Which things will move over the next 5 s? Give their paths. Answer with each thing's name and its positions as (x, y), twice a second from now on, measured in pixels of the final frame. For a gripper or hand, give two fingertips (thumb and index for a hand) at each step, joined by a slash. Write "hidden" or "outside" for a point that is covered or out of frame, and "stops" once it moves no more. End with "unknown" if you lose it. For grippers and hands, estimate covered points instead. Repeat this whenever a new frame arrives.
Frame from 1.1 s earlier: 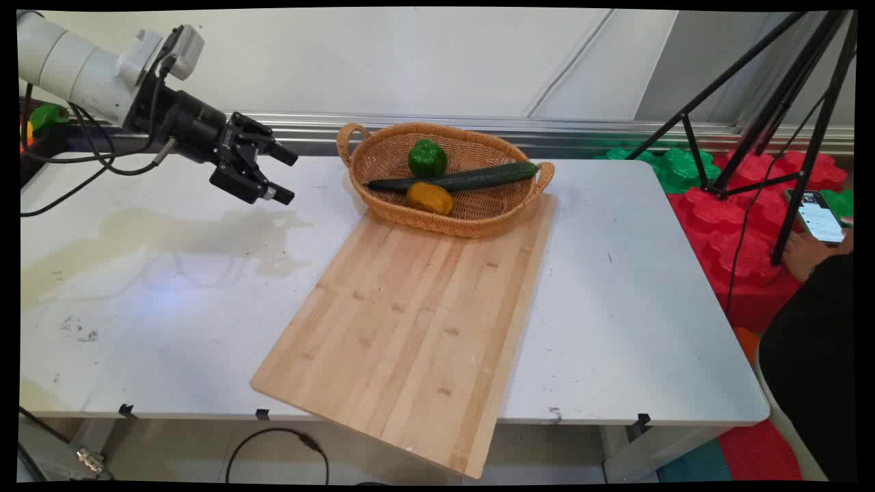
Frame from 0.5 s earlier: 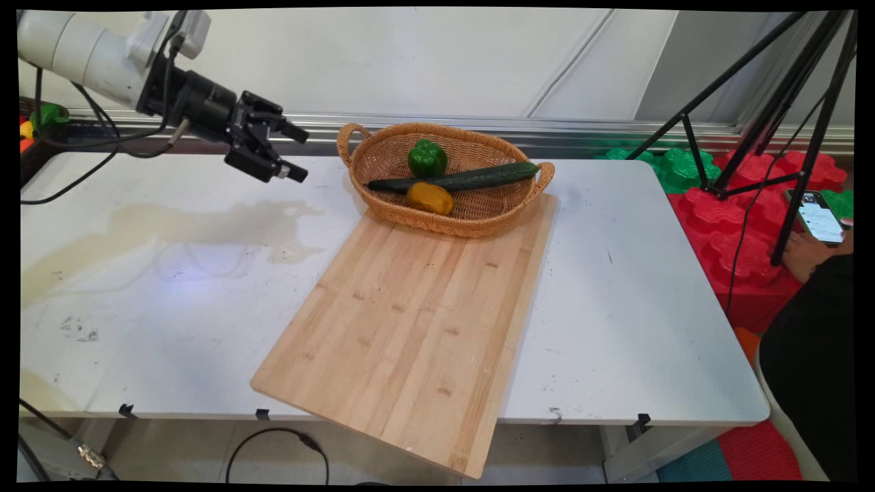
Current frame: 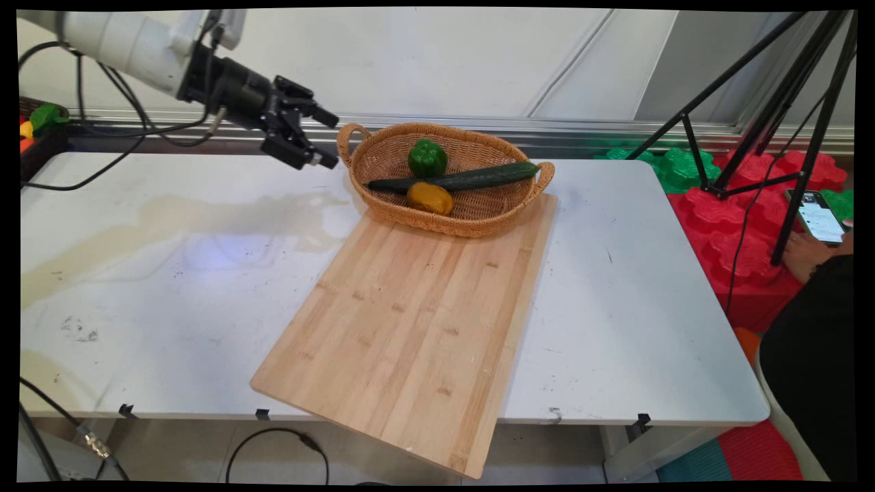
long green cucumber: (457, 179) (457, 179) (457, 179) (457, 179) (457, 179) (457, 179) (457, 179) (457, 178) (457, 171) (452, 155) (442, 132)
black robot gripper: (335, 163)/(336, 122) (376, 161)/(375, 119) (414, 165)/(412, 122) (439, 174)/(438, 132) (459, 181)/(459, 142) (472, 187)/(472, 150) (479, 191)/(479, 156) (481, 189)/(482, 164) (479, 182)/(480, 160) (474, 164)/(473, 142) (463, 138)/(463, 118)
human hand: (830, 243)/(796, 227) (830, 243)/(796, 227) (830, 243)/(796, 227) (830, 240)/(796, 227) (833, 226)/(796, 227) (832, 230)/(796, 227) (830, 243)/(796, 227) stops

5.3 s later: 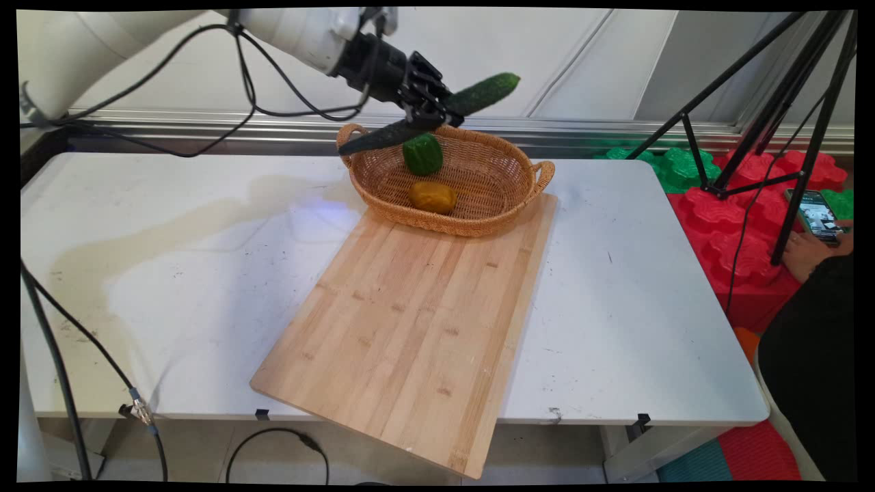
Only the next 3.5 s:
long green cucumber: (435, 116) (407, 109) (375, 142) (366, 197) (370, 245) (381, 279) (387, 301) (388, 314)
black robot gripper: (457, 122)/(455, 101) (433, 114)/(430, 92) (402, 149)/(401, 126) (396, 207)/(397, 183) (401, 256)/(404, 231) (413, 291)/(415, 267) (420, 316)/(423, 290) (422, 334)/(427, 303)

